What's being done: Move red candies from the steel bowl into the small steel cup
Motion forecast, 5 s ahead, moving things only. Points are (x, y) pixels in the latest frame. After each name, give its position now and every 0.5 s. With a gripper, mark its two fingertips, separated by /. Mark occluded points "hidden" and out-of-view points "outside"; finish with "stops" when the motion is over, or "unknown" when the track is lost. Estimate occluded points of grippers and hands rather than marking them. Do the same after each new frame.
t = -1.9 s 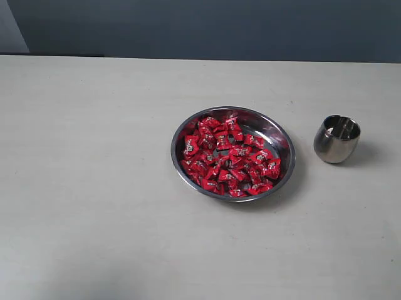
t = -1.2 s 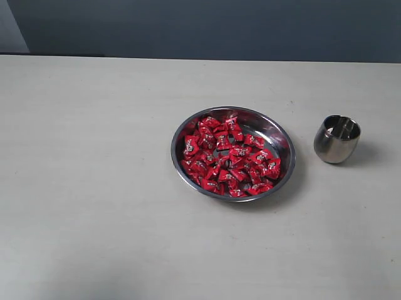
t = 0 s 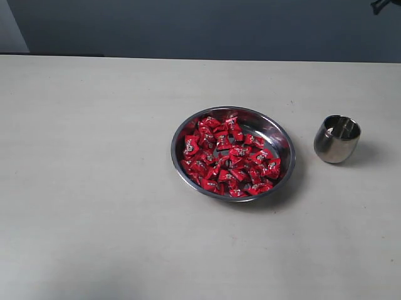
red wrapped candy: (254, 141) (254, 141) (254, 141) (254, 141) (254, 141) (255, 143) (253, 142) (251, 138) (270, 129) (303, 124) (335, 119)
robot's right gripper: outside (311, 16)/(311, 16) (275, 88)/(275, 88) (233, 102)/(249, 96) (231, 135)/(245, 130) (241, 147)/(255, 141) (243, 147)/(252, 142) (249, 146)/(250, 145) (258, 109)/(259, 109) (326, 96)/(327, 96) (336, 122)/(338, 121)

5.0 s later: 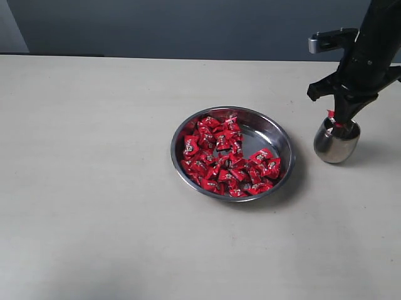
red wrapped candy: (272, 168) (272, 168) (272, 168) (272, 168) (272, 168) (272, 168) (272, 168) (274, 171) (282, 143) (309, 118) (342, 109)
robot's right gripper: (336, 122)/(338, 121) (342, 124)/(350, 121) (311, 118)/(322, 117) (245, 151)/(261, 143) (255, 160)/(271, 151) (256, 159)/(272, 151) (260, 173)/(276, 164) (266, 177)/(277, 170) (269, 154)/(276, 150) (307, 109)/(316, 106) (337, 106)/(347, 103)

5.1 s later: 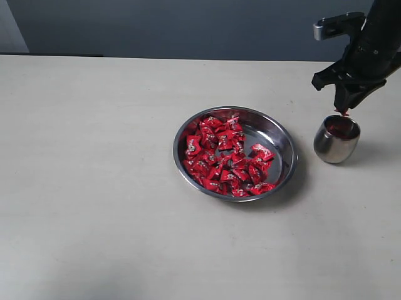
red wrapped candy: (262, 152) (262, 152) (262, 152) (263, 153) (273, 146) (298, 125) (322, 104) (337, 103) (339, 134) hidden hidden
robot's right gripper: (336, 107)/(346, 105) (333, 116)/(348, 112) (277, 116)/(290, 113) (253, 149)/(269, 143) (251, 157)/(266, 151) (258, 152)/(258, 152) (280, 96)/(281, 96) (341, 93)/(341, 93) (338, 114)/(347, 113) (293, 106)/(305, 106) (251, 151)/(261, 147)

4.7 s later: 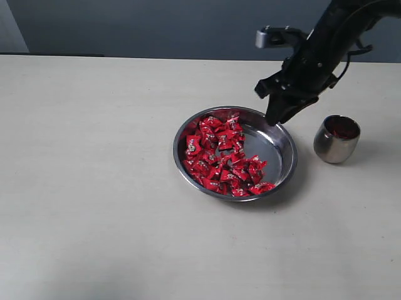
red wrapped candy: (257, 164) (257, 164) (257, 164) (256, 164) (254, 163) (254, 143) (300, 106) (328, 100) (341, 110) (341, 130) (341, 134)
robot's right gripper: (262, 123)/(274, 121) (252, 159)/(262, 155) (248, 168)/(259, 164) (241, 168)/(258, 162) (240, 169)/(255, 164) (247, 158)/(252, 156) (292, 110)/(297, 108) (339, 110)/(345, 109) (336, 119)/(342, 118) (320, 118)/(335, 117) (249, 136)/(262, 133)

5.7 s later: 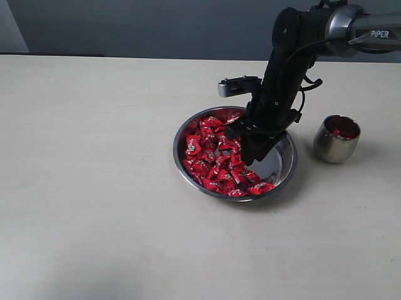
red wrapped candy: (252, 177) (253, 178) (253, 178) (271, 153) (332, 105) (341, 124) (339, 132) stops
robot's right gripper: (240, 165)/(252, 162) (240, 181)/(252, 177) (243, 185)/(255, 180) (258, 175)/(258, 175) (333, 107)/(333, 107) (341, 114)/(349, 113) (300, 107)/(313, 108) (237, 137)/(248, 132) (229, 167)/(247, 160) (218, 169)/(234, 163) (221, 167)/(232, 162)

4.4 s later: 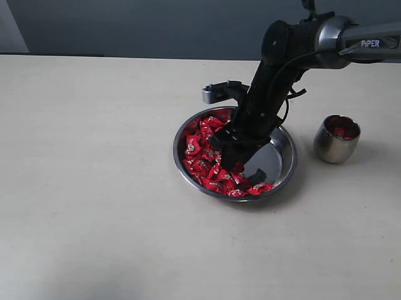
red wrapped candy: (236, 167) (236, 168) (236, 169) (236, 170) (235, 169) (236, 153) (264, 116) (335, 92) (344, 122) (348, 132) (348, 132)
robot's right gripper: (219, 170)/(235, 164) (221, 166)/(231, 162) (222, 169)/(232, 165) (223, 171)/(233, 167) (225, 169)/(230, 167) (228, 155)/(228, 155) (247, 111)/(247, 111) (327, 83)/(327, 83) (339, 115)/(339, 115) (334, 116)/(350, 112) (248, 119)/(262, 114)

